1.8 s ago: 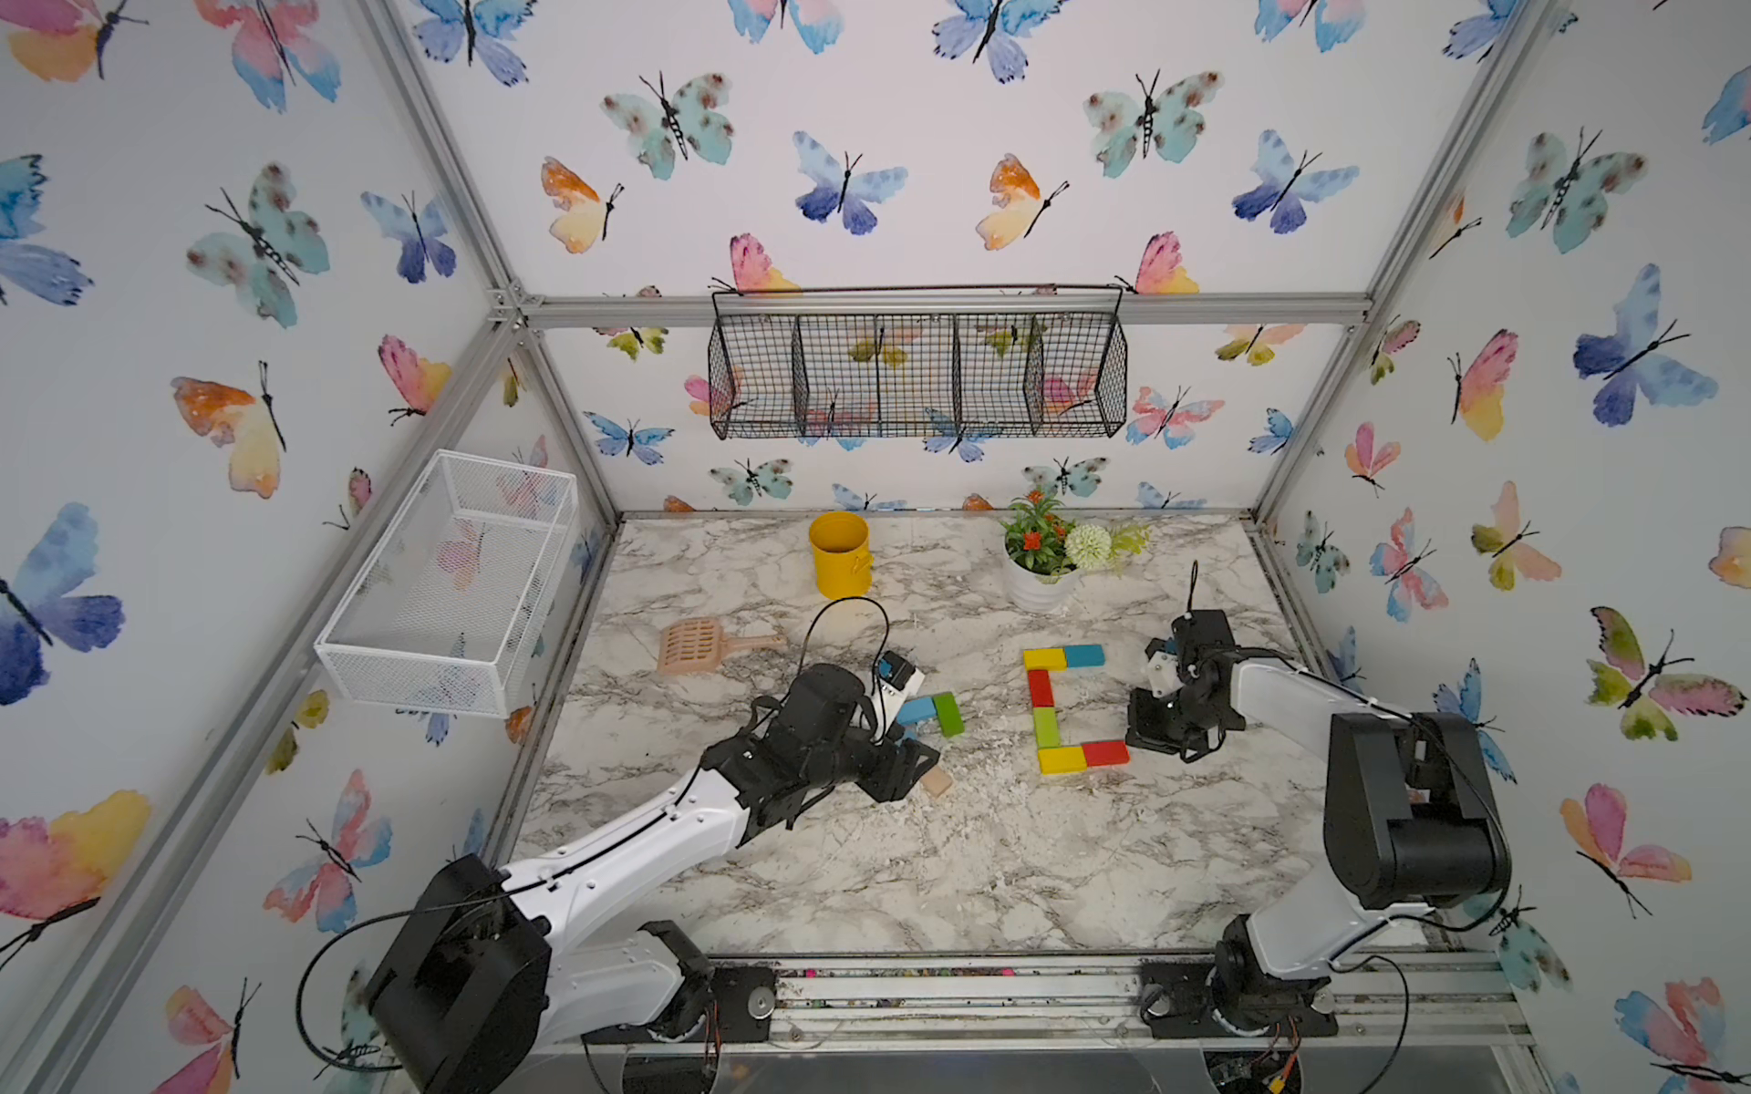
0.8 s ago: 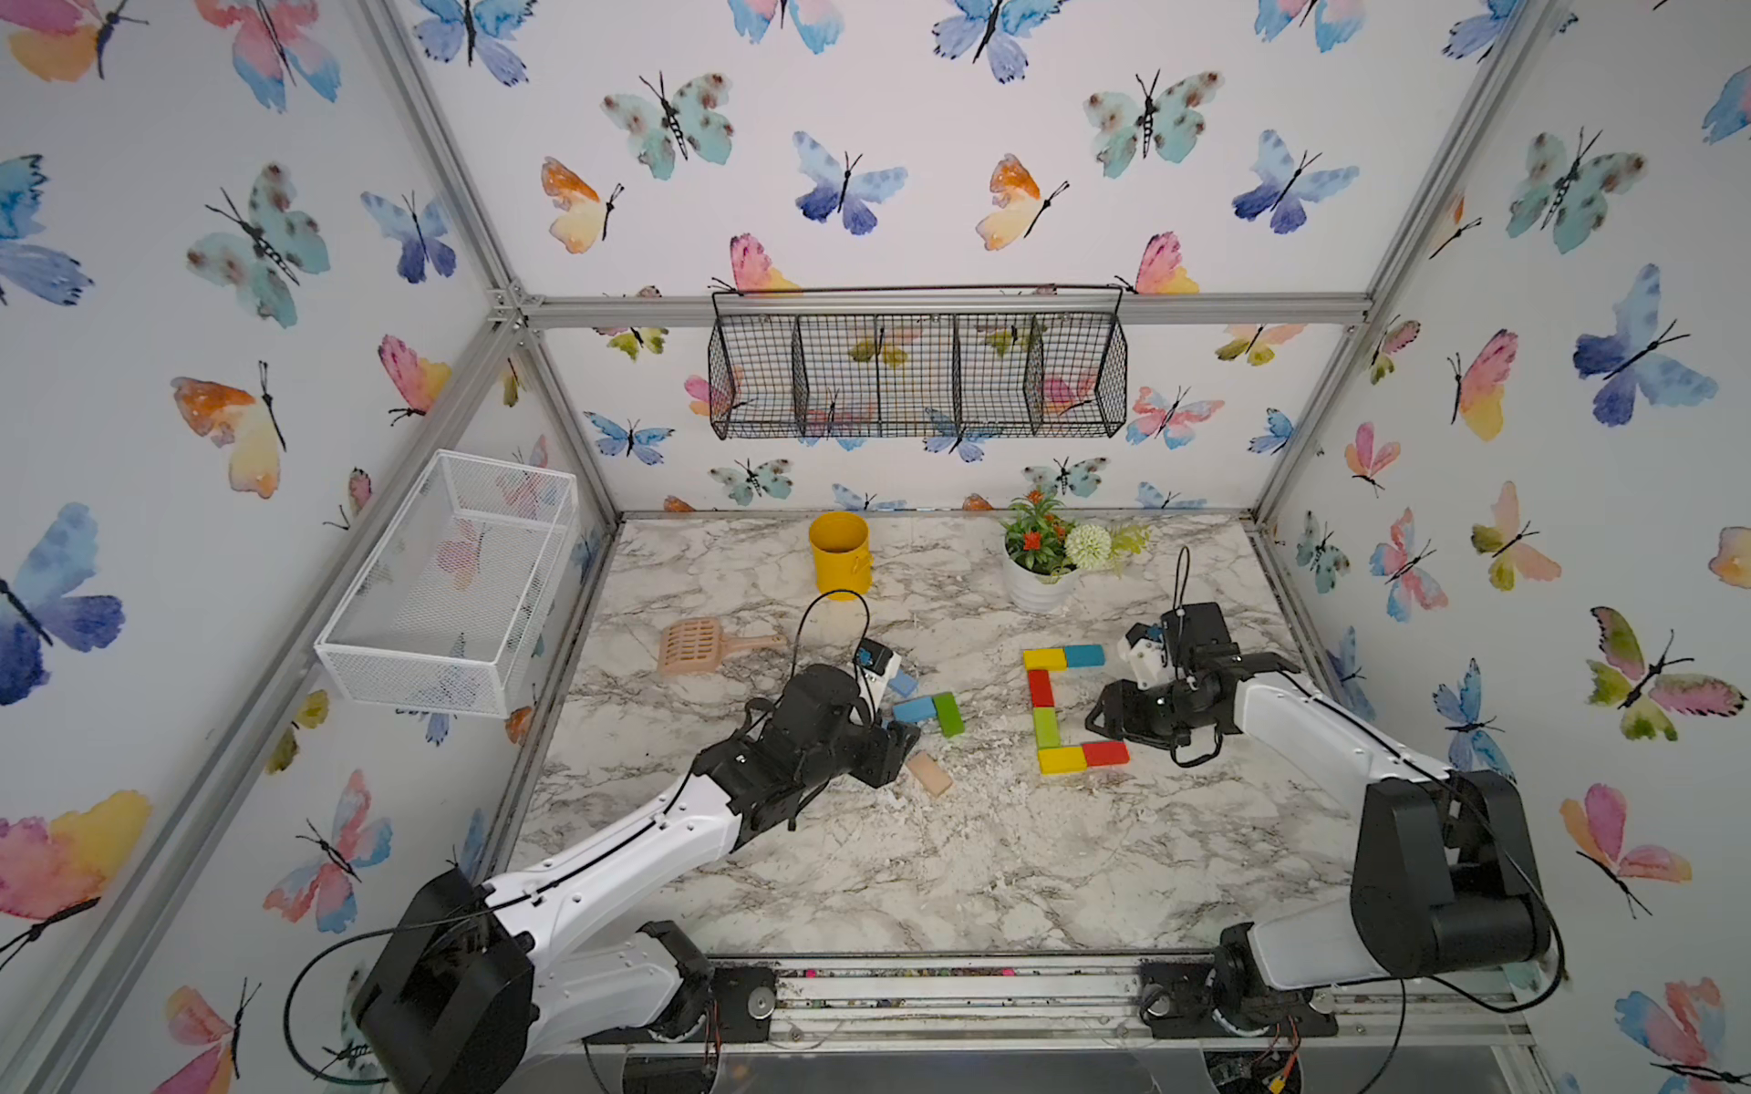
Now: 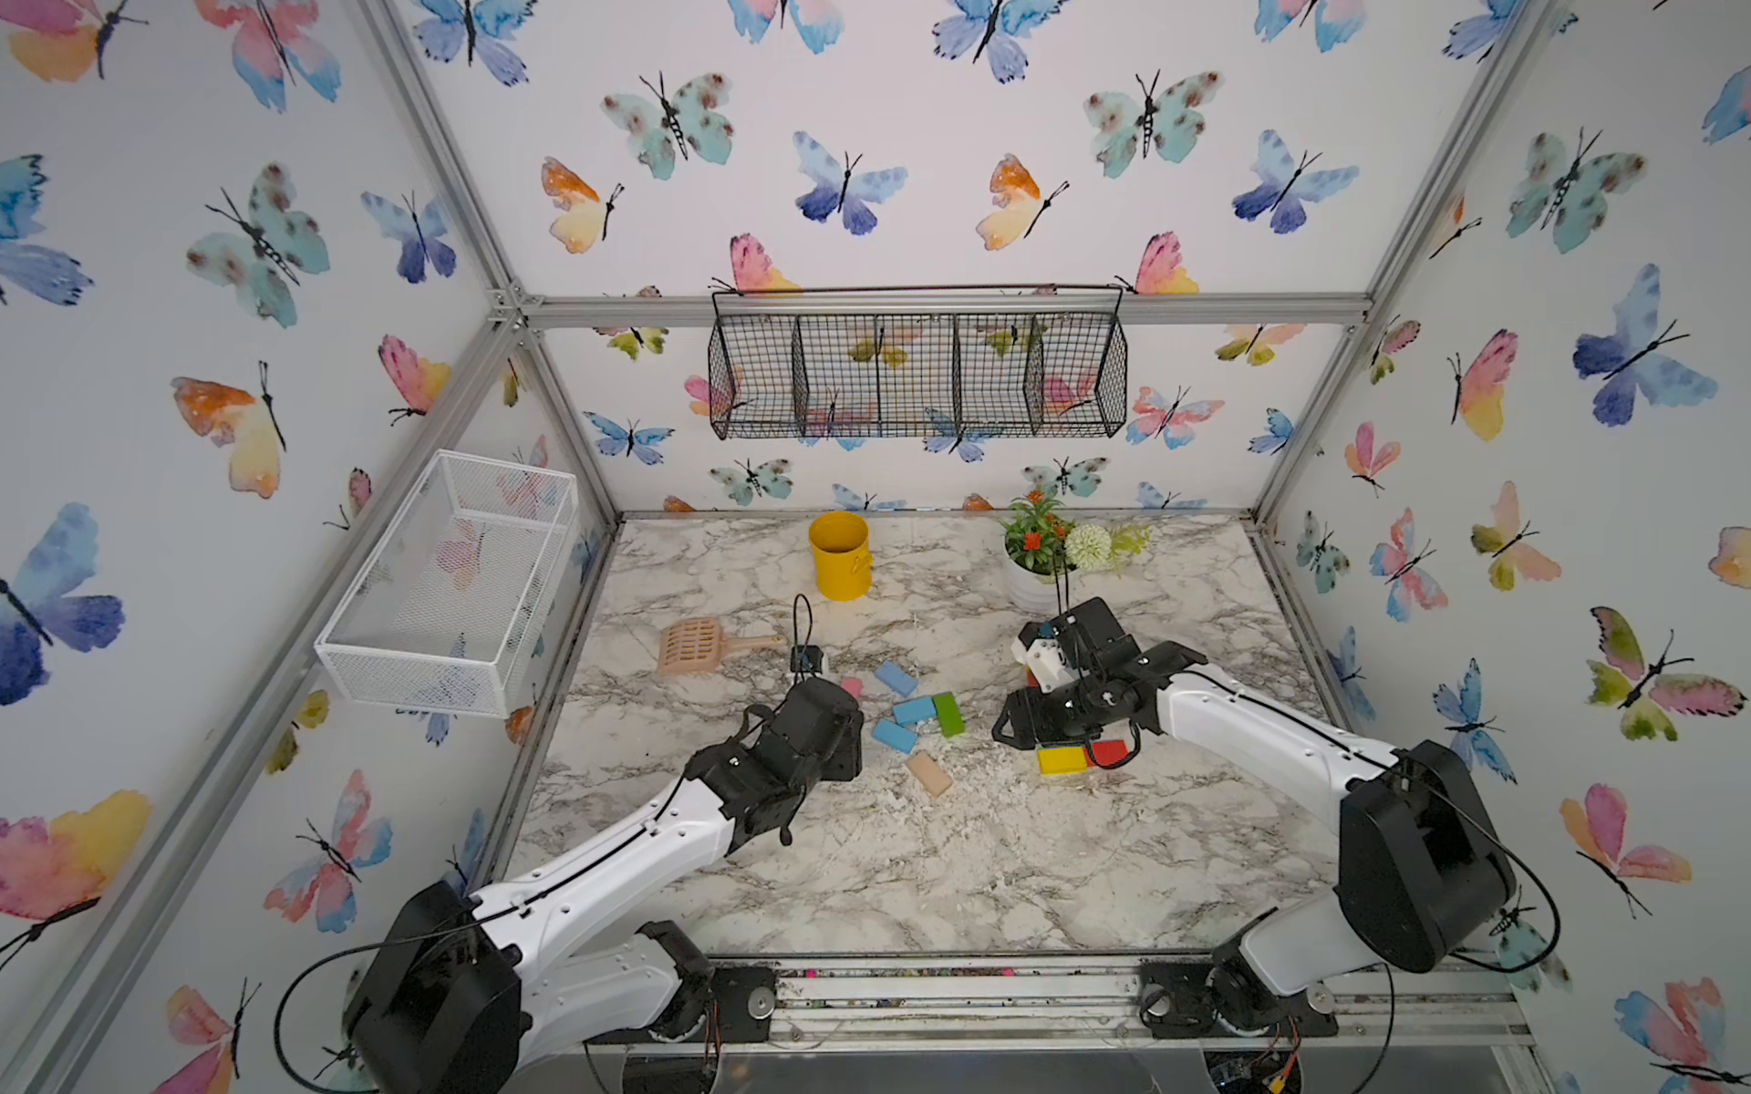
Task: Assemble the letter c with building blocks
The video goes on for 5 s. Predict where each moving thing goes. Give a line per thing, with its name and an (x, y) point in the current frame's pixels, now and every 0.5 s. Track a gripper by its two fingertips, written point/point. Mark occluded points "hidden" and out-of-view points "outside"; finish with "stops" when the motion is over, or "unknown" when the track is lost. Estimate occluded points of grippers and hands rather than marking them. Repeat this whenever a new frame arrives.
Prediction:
robot's left gripper: (802, 726)/(850, 726) (785, 692)/(834, 692) (806, 679)/(845, 689) (822, 693)/(860, 707) (828, 688)/(860, 701) (833, 700)/(859, 709) (830, 720)/(849, 723) (826, 758)/(846, 757) (819, 782)/(845, 781) stops
robot's right gripper: (996, 732)/(1027, 730) (995, 727)/(1027, 723) (983, 713)/(1017, 708) (974, 716)/(1008, 711) (974, 716)/(1007, 712) (976, 722)/(1009, 718) (975, 723)/(1008, 719) (977, 717)/(1010, 714) (972, 713)/(1005, 711) (951, 705)/(980, 697) (935, 713)/(964, 702)

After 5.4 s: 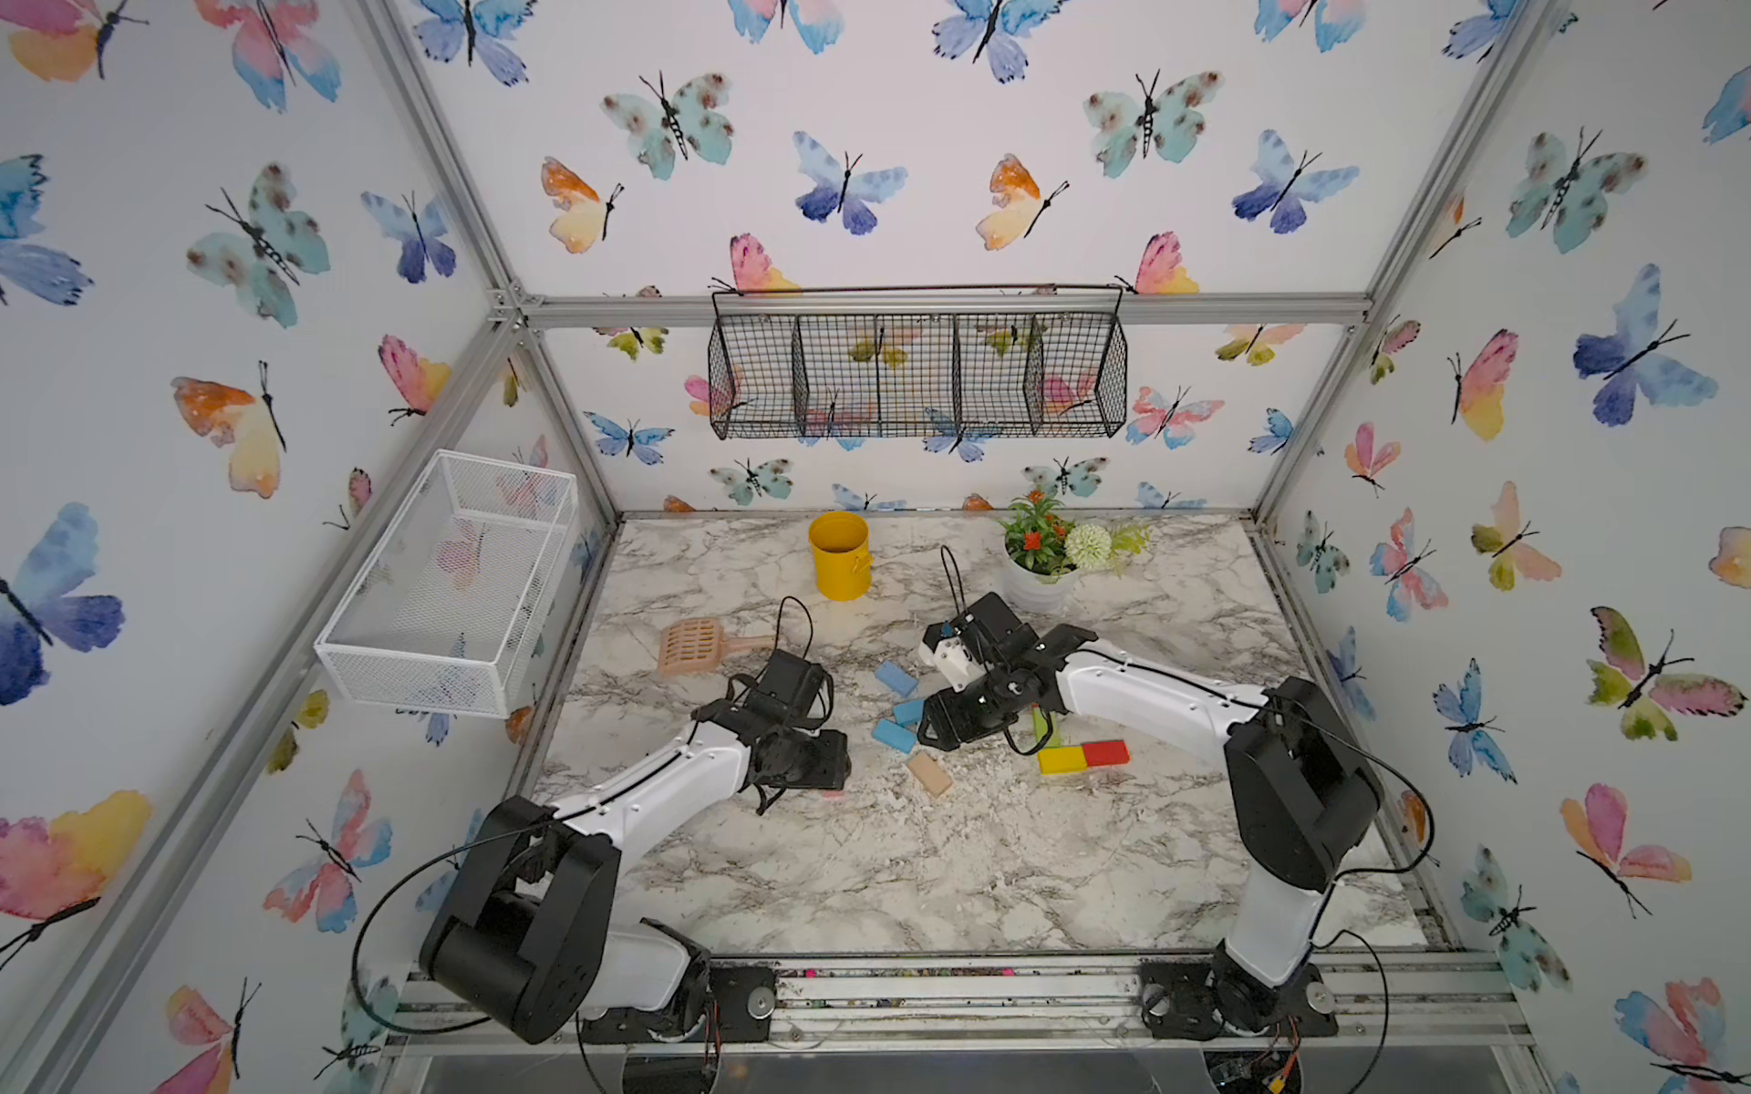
tan wooden block: (930, 774) (930, 774) (930, 774) (930, 774) (930, 774) hidden hidden hidden hidden hidden (877, 752)
robot's left gripper: (812, 768)/(848, 769) (795, 768)/(807, 766) (801, 772)/(812, 770) (809, 767)/(818, 765) (812, 767)/(822, 765) (789, 750)/(809, 747) (795, 740)/(815, 738) (797, 739)/(816, 737) (793, 740)/(821, 736) (809, 736)/(842, 728) (826, 728)/(848, 716)
robot's right gripper: (920, 736)/(948, 725) (918, 743)/(946, 734) (917, 744)/(945, 734) (918, 745)/(945, 736) (920, 749)/(948, 739) (915, 771)/(946, 755) (913, 776)/(942, 761) (914, 778)/(938, 764) (920, 778)/(936, 768) (892, 768)/(908, 759) (862, 753)/(877, 746)

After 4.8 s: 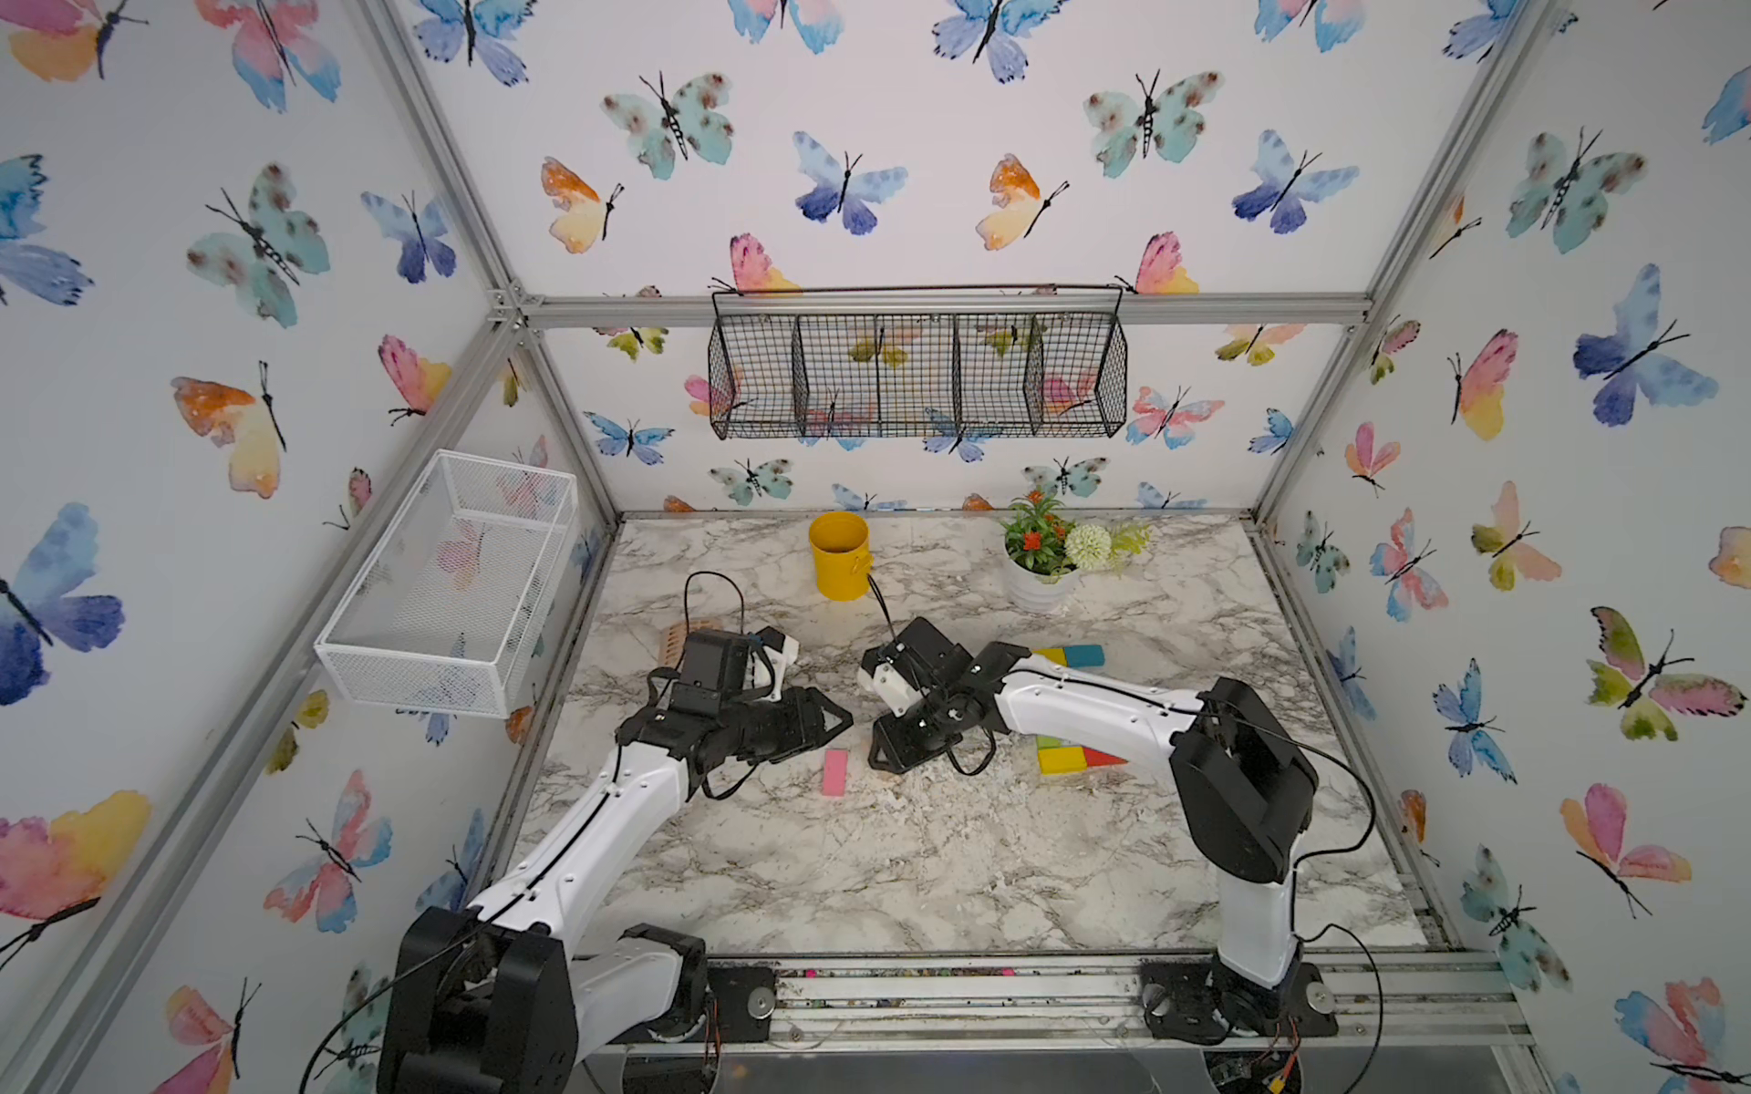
tan wooden block: (884, 755) (864, 746) (848, 738) (850, 733) (846, 721) (836, 703) (828, 694) (834, 701) (835, 712) stops
robot's left gripper: (824, 728)/(849, 718) (829, 735)/(850, 722) (836, 732)/(851, 722) (846, 726)/(854, 721) (846, 722)/(852, 719) (821, 676)/(825, 674) (825, 678)/(830, 677) (832, 683)/(837, 682) (833, 692)/(839, 692) stops
robot's right gripper: (870, 762)/(886, 753) (848, 747)/(863, 741) (840, 751)/(855, 744) (844, 747)/(858, 741) (870, 728)/(905, 713) (908, 735)/(943, 722) (907, 739)/(940, 725) stops

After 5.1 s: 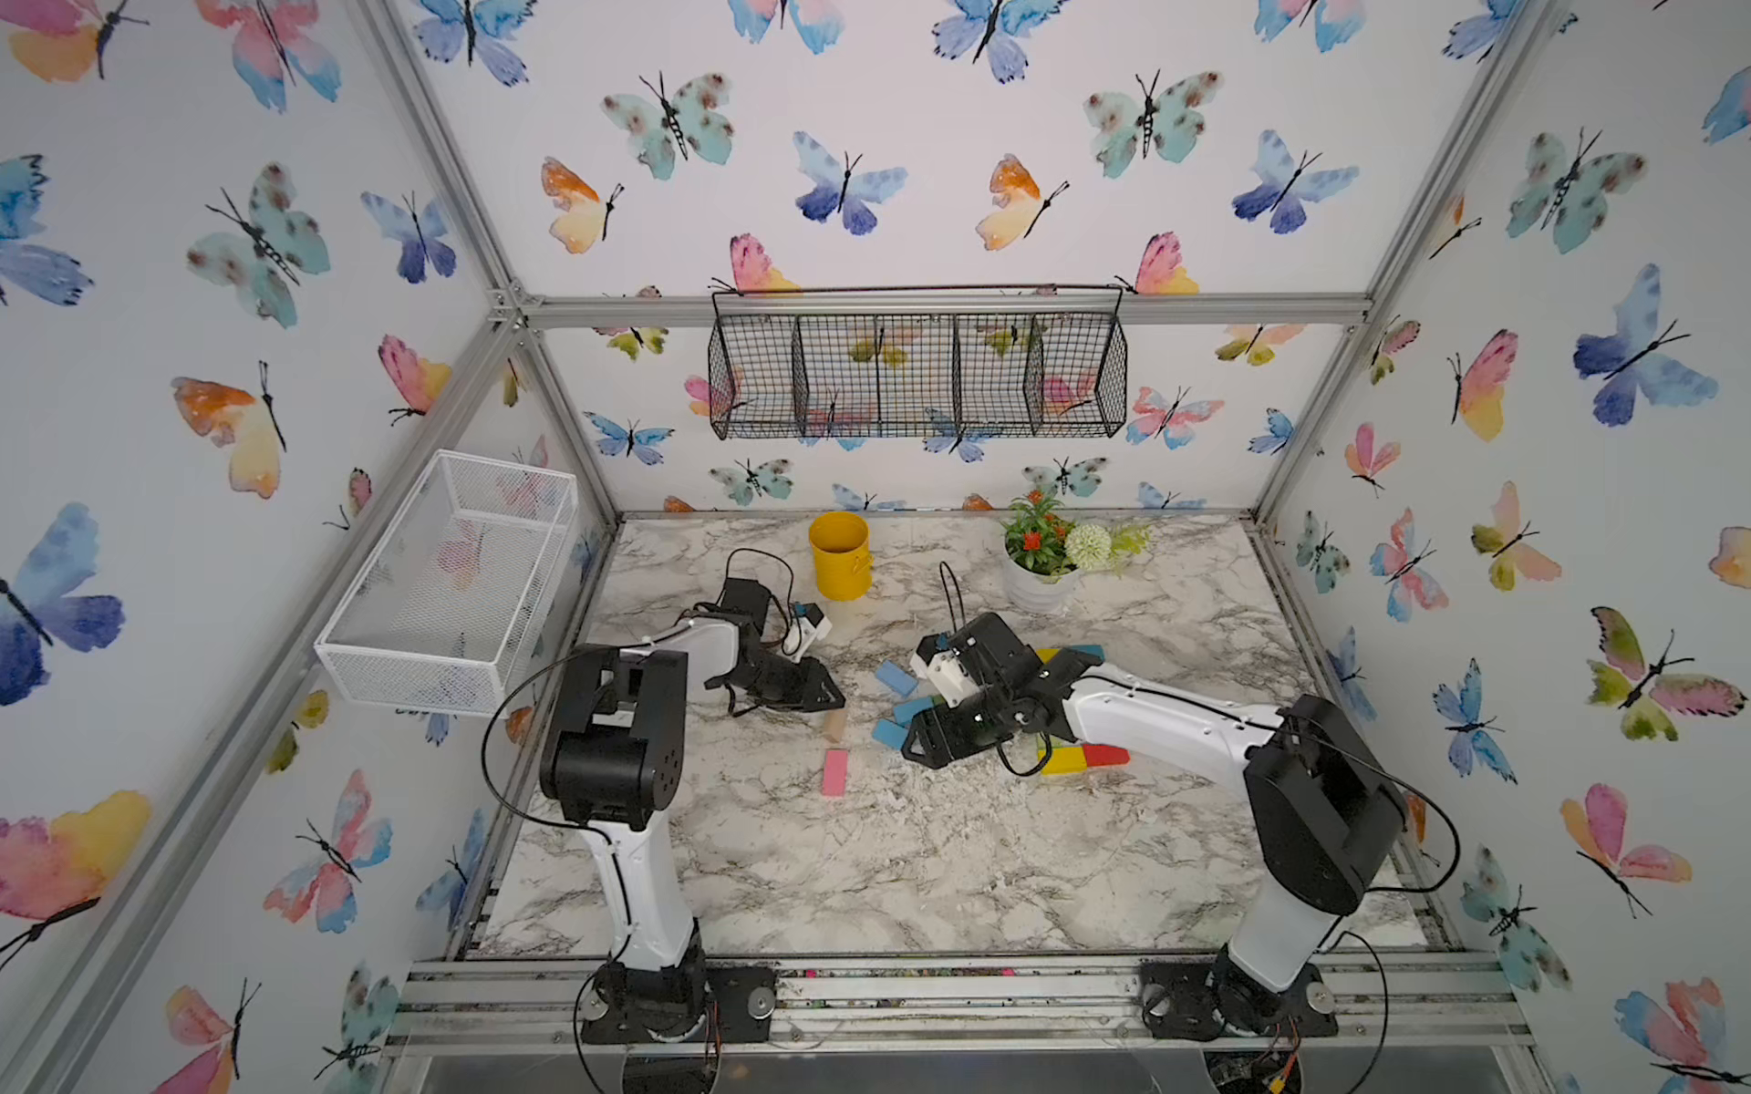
robot's left gripper: (830, 702)/(843, 702) (815, 701)/(838, 700) (805, 700)/(823, 699) (807, 724)/(822, 722) (809, 730)/(828, 729) (819, 733)/(836, 733) (810, 719)/(819, 718) (800, 724)/(805, 723) (811, 726)/(817, 726) stops
robot's right gripper: (904, 750)/(937, 737) (903, 750)/(936, 737) (899, 744)/(931, 731) (864, 709)/(885, 706) (854, 701)/(873, 701) (853, 700)/(872, 700) (843, 686)/(847, 685) (831, 679)/(831, 679) (832, 692)/(833, 692) stops

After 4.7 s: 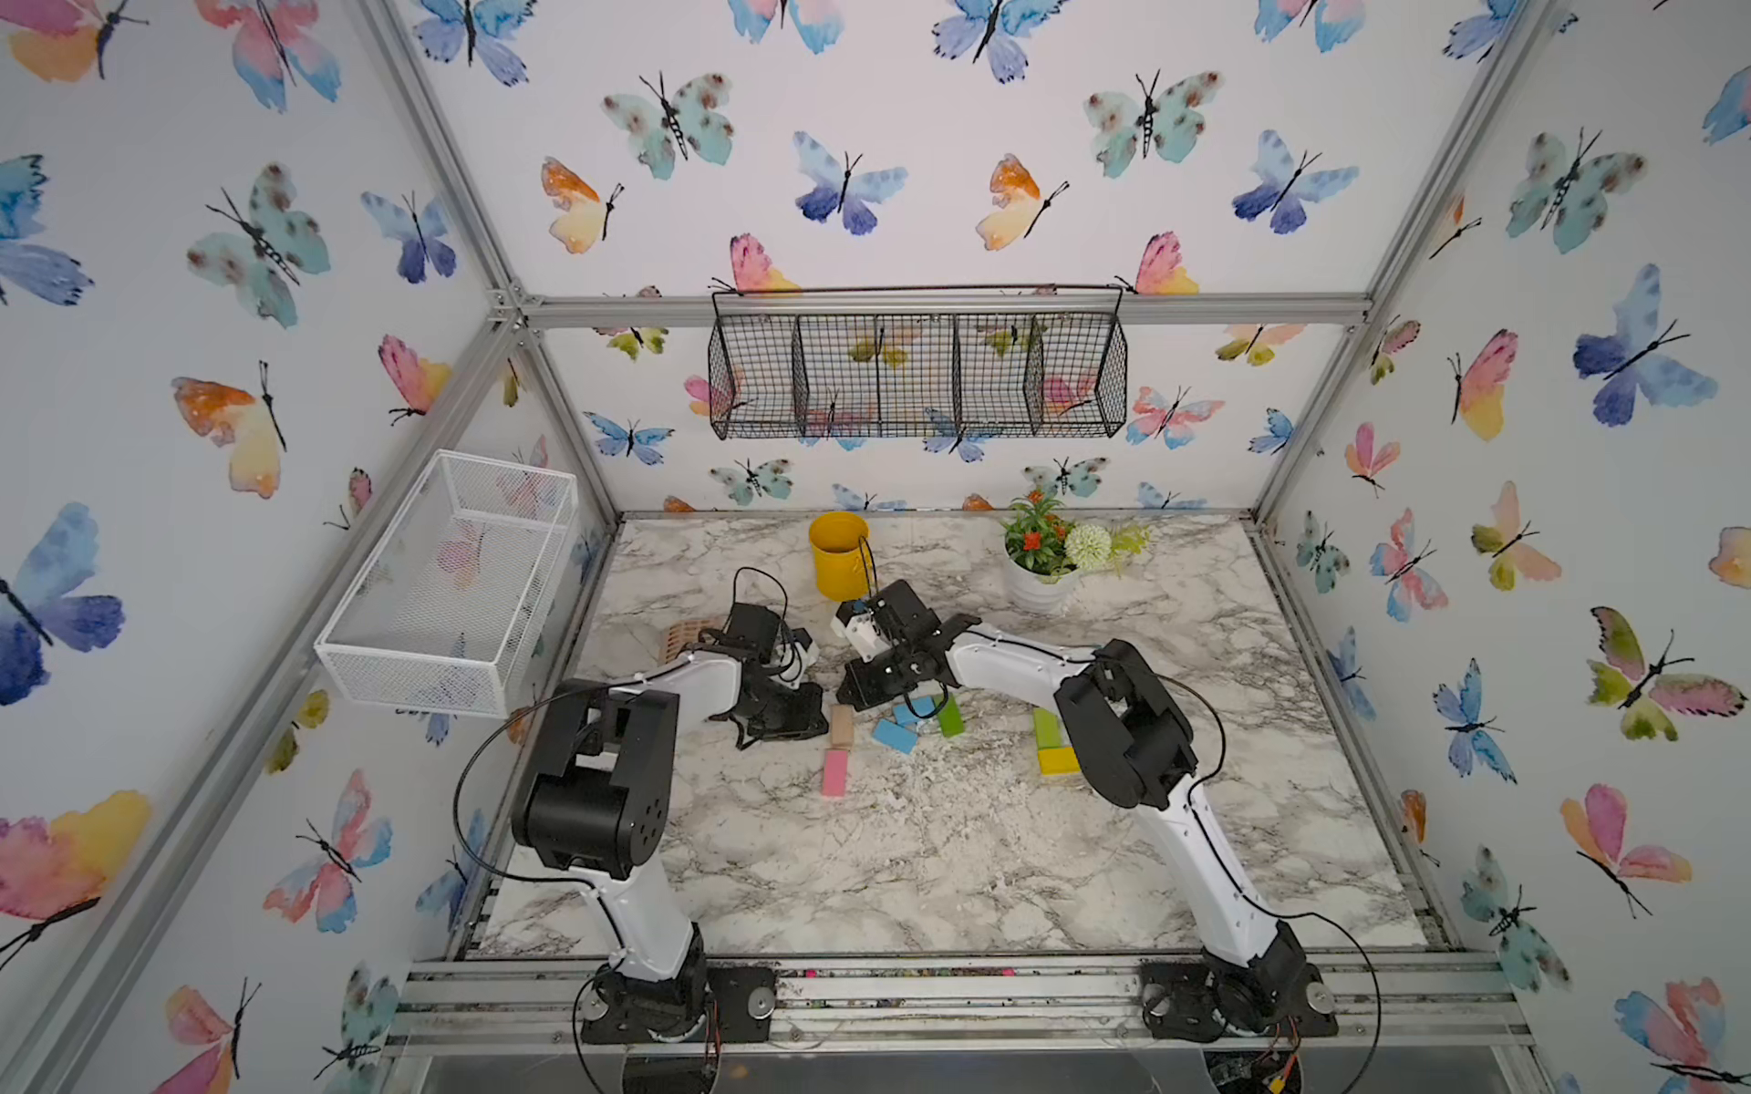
robot's right gripper: (835, 694)/(835, 694) (853, 686)/(853, 686) (865, 695)/(865, 695) (854, 710)/(854, 710) (849, 716)/(849, 716) (849, 720)/(849, 720) (848, 730)/(848, 730) (845, 733)/(845, 733) (846, 694)/(846, 694) (845, 679)/(845, 679) (856, 712)/(856, 712)

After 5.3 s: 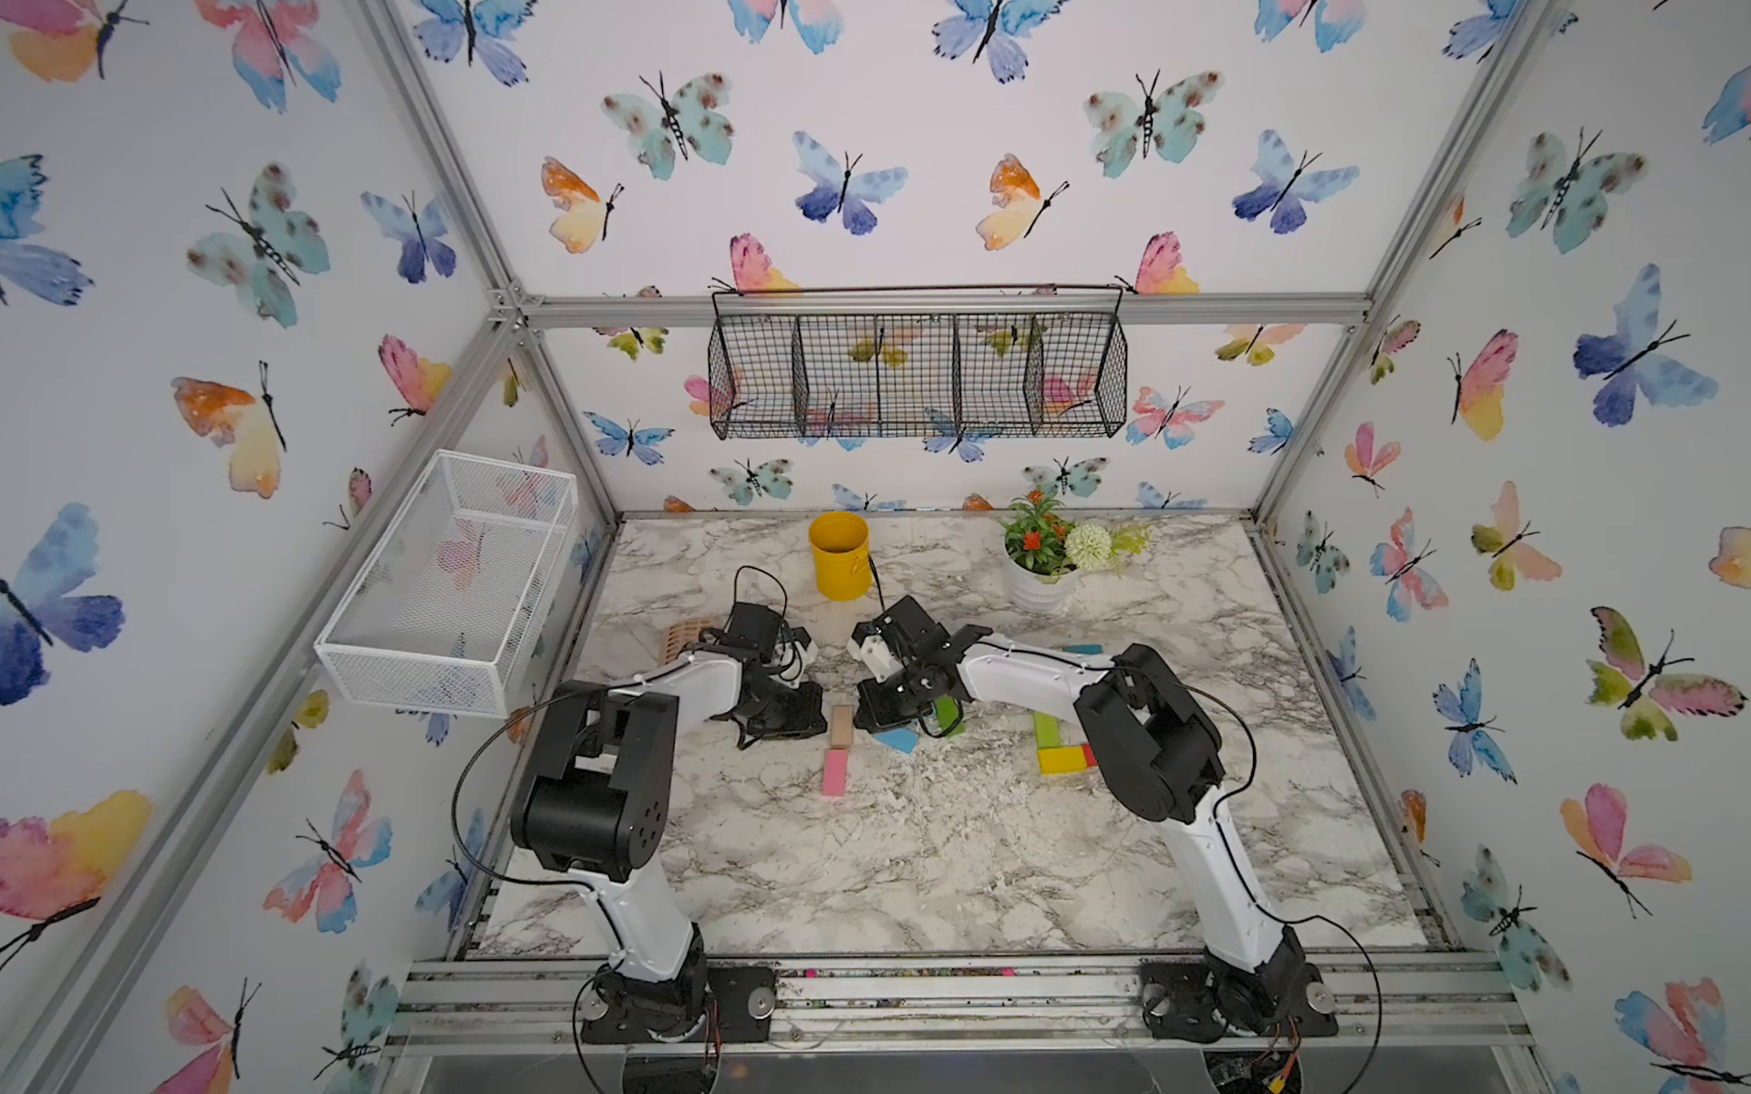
robot's right gripper: (851, 721)/(851, 721) (848, 725)/(848, 725) (847, 729)/(847, 729) (846, 731)/(846, 731) (847, 729)/(847, 729) (849, 725)/(849, 725) (854, 711)/(854, 711) (866, 717)/(886, 705) (882, 733)/(906, 709) (889, 737)/(910, 714) (894, 740)/(913, 719)

